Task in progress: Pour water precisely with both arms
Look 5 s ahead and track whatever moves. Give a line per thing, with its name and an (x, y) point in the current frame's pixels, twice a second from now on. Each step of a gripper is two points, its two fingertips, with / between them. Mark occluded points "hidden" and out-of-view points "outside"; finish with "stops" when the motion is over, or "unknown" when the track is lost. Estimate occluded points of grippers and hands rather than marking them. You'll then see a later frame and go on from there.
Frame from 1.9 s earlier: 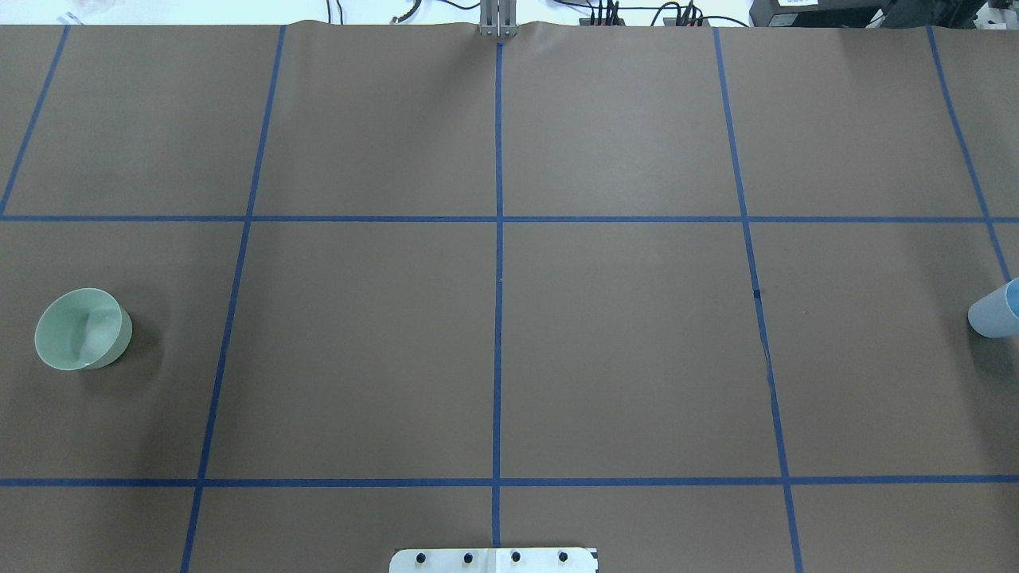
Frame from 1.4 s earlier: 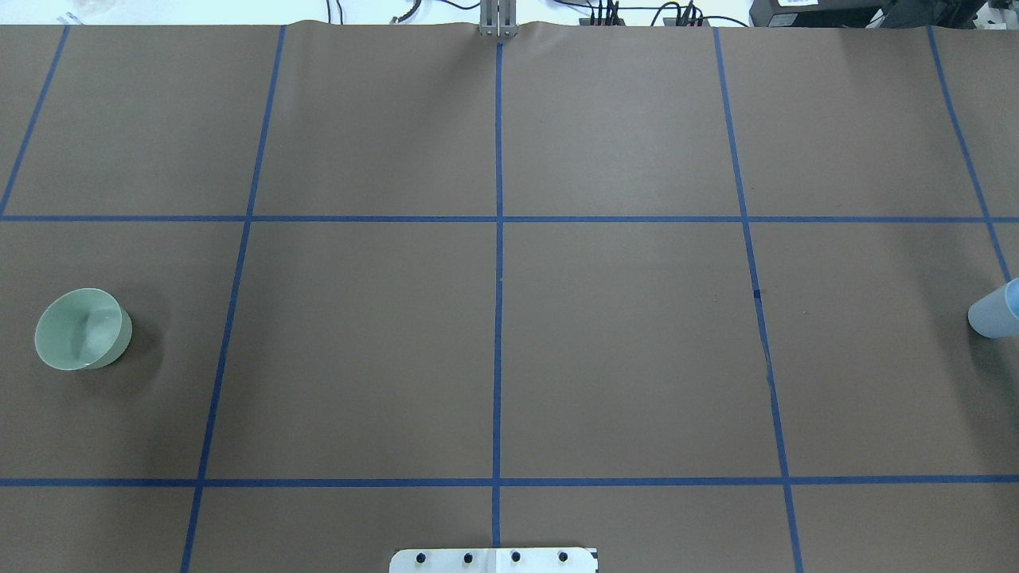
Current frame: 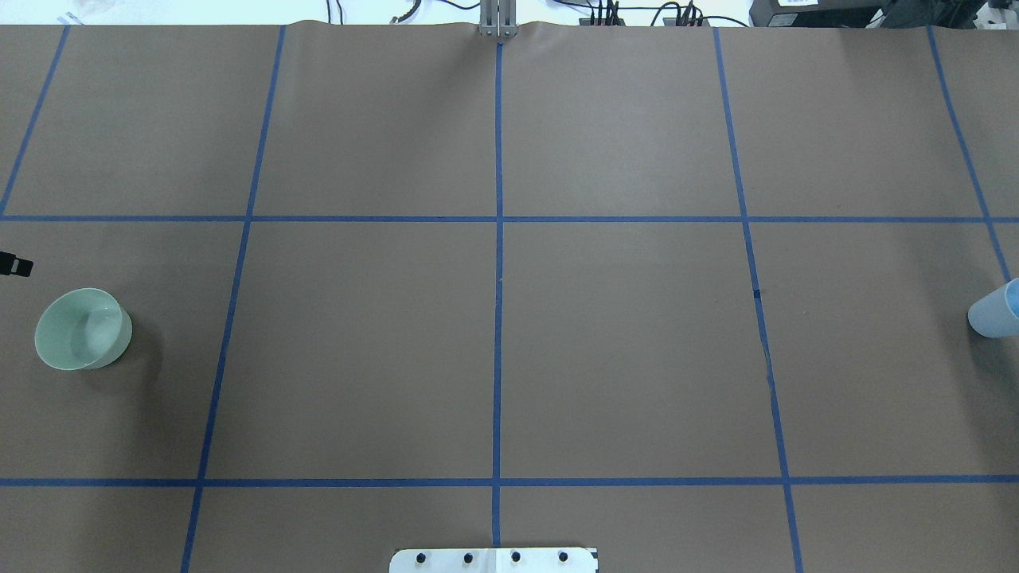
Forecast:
pale green bowl: (83, 329) (83, 329) (88, 321) (126, 313) (245, 249) (412, 253) (492, 272) (509, 277) stops
robot's left gripper: outside/(26, 269) (11, 298)/(60, 309) (53, 311)/(62, 314) (95, 302)/(97, 302) (211, 240)/(212, 240) (381, 246)/(382, 246) (468, 267)/(470, 268) (456, 259)/(491, 262) (352, 190)/(407, 203) (135, 119)/(188, 147) outside
robot's right gripper: outside outside outside outside outside outside outside outside outside outside (1002, 211)/outside

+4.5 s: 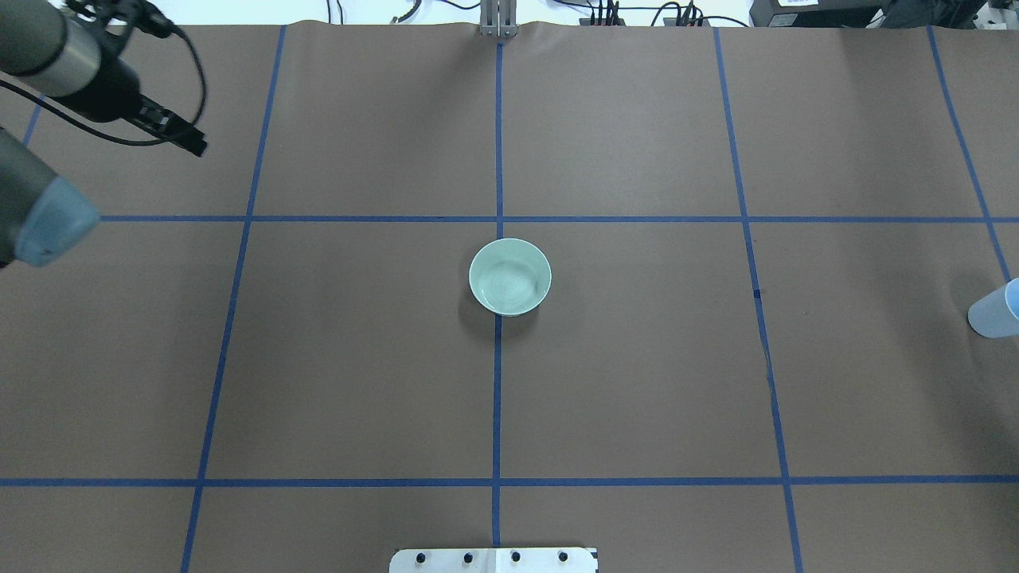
light blue cup: (1006, 307) (1006, 307) (1006, 307) (1006, 307) (1006, 307) (1006, 307) (1008, 308) (1010, 309) (1012, 310) (1016, 303) (1012, 272)
robot's left gripper: (147, 122)/(200, 150) outside outside outside outside outside outside outside outside outside outside
robot's right gripper: outside (1004, 209)/outside (980, 256)/outside (967, 298)/outside (962, 309)/outside (977, 309)/outside (971, 302)/outside (979, 301)/outside (984, 299)/outside (995, 293)/outside (998, 264)/outside

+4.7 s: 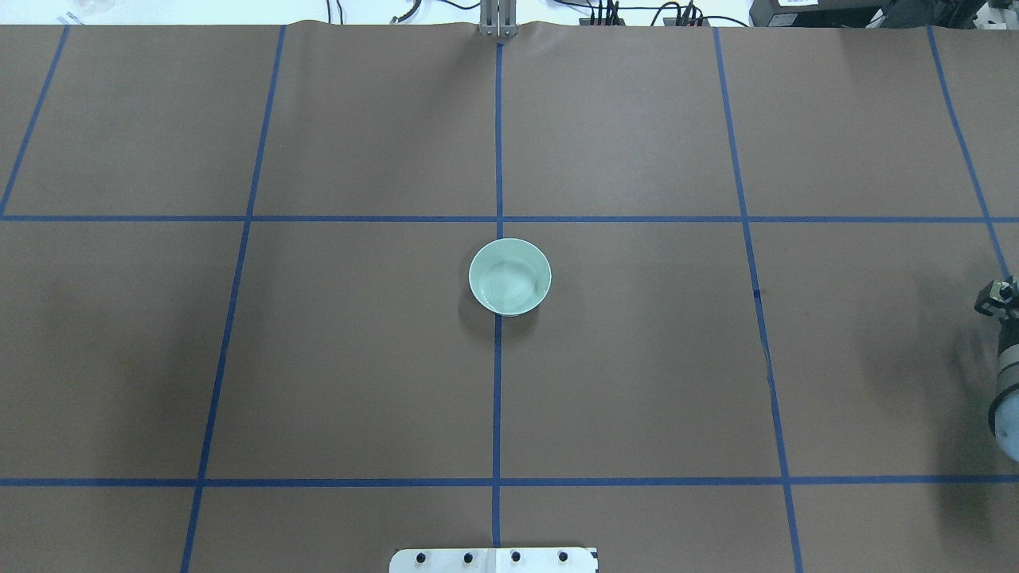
light blue cup: (1017, 294) (1004, 249) (915, 224) (818, 200) (736, 201) (669, 230) (615, 254) (590, 266) (566, 278) hidden hidden
robot's right gripper: (1005, 281)/outside (974, 245)/outside (876, 210)/(923, 216) (789, 203)/(835, 198) (694, 219)/(734, 198) (644, 268)/(671, 234) (592, 281)/(618, 248) (557, 290)/(586, 257) (548, 299)/(579, 266) (542, 307)/(574, 274) (536, 316)/(570, 282)

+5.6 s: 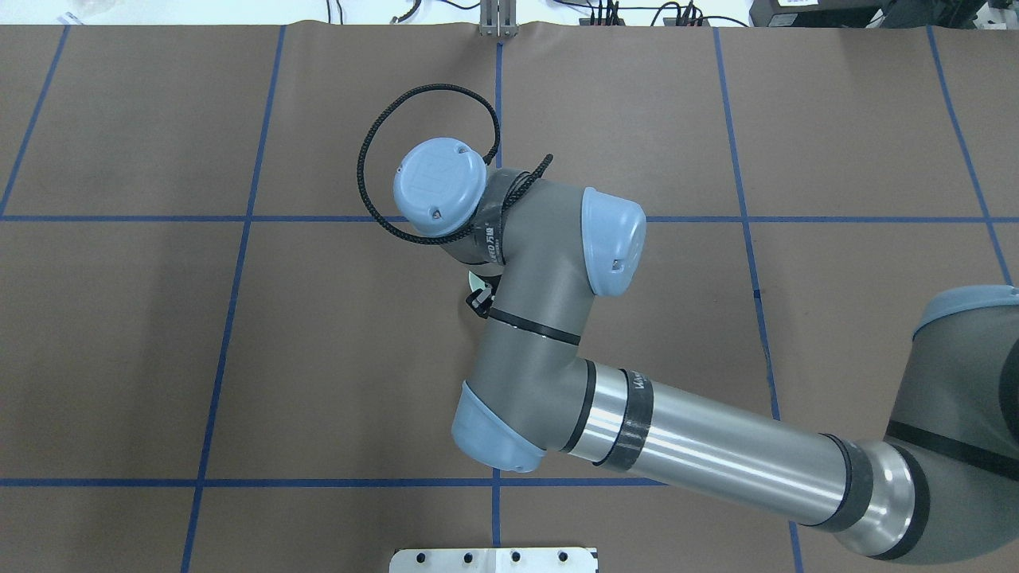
light blue cup: hidden hidden (540, 285) (541, 283) (541, 280) (545, 269) hidden (645, 224) (722, 199) (810, 208) (867, 213)
robot's right gripper: (518, 309)/(552, 275) (516, 308)/(550, 272) (530, 309)/(565, 271) (529, 305)/(562, 264) (535, 304)/(566, 262) (523, 293)/(556, 252) (553, 263)/(591, 228) (620, 244)/(661, 215) (701, 220)/(743, 196) (781, 231)/(821, 213) (833, 227)/(872, 213)

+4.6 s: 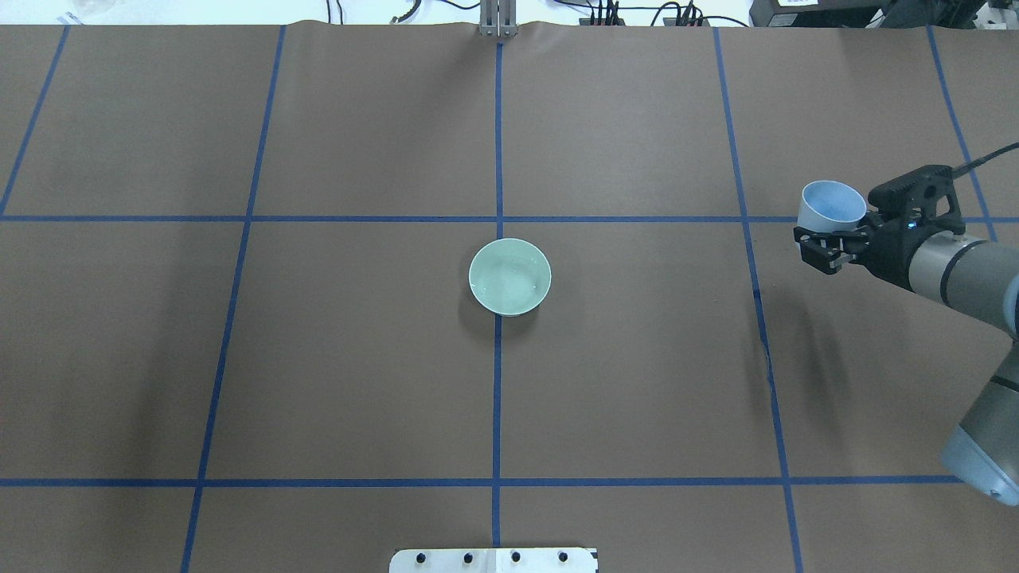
light blue cup: (830, 212) (878, 213) (892, 223) (881, 235) stops
robot's left gripper: outside outside outside outside outside outside outside outside (121, 147)/(174, 147) (281, 201)/(338, 193) (411, 261)/(471, 252)
robot's right gripper: (793, 232)/(833, 215) (841, 226)/(880, 212) (857, 227)/(898, 214) (854, 227)/(906, 211) (877, 203)/(930, 189) (916, 133)/(969, 125) (963, 105)/(1017, 98) outside outside outside outside

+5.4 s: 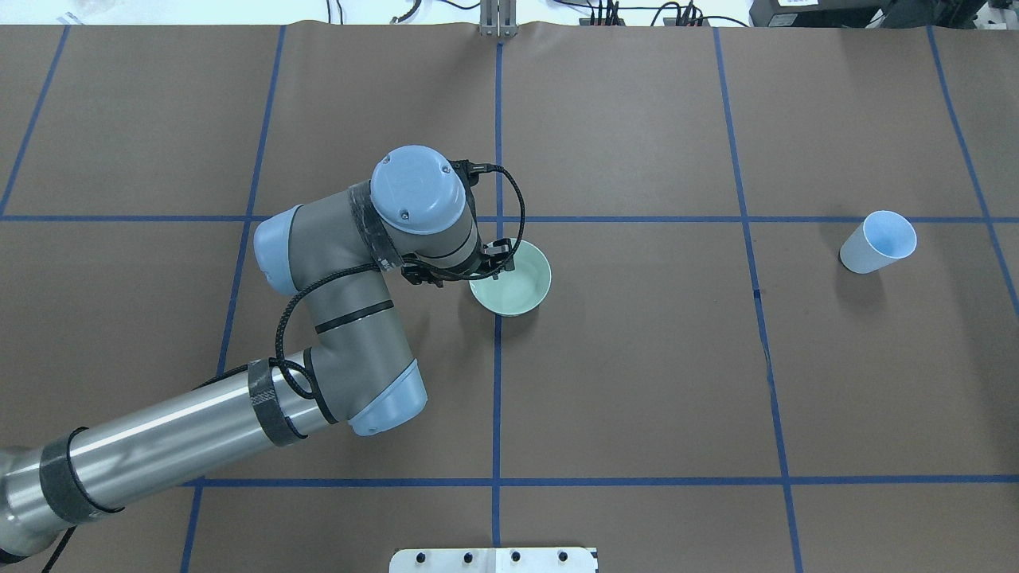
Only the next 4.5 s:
pale green bowl: (509, 277) (510, 276) (511, 271) (495, 262) (389, 239) (244, 235) (143, 254) (102, 263) stops
robot's left gripper: (441, 281)/(496, 274) (459, 283)/(478, 281) (472, 281)/(473, 280) (464, 262)/(465, 262) (363, 232)/(364, 232) (203, 212)/(204, 213) (113, 239)/(114, 239) (66, 245)/(67, 246) (56, 242)/(65, 248) outside/(21, 209)

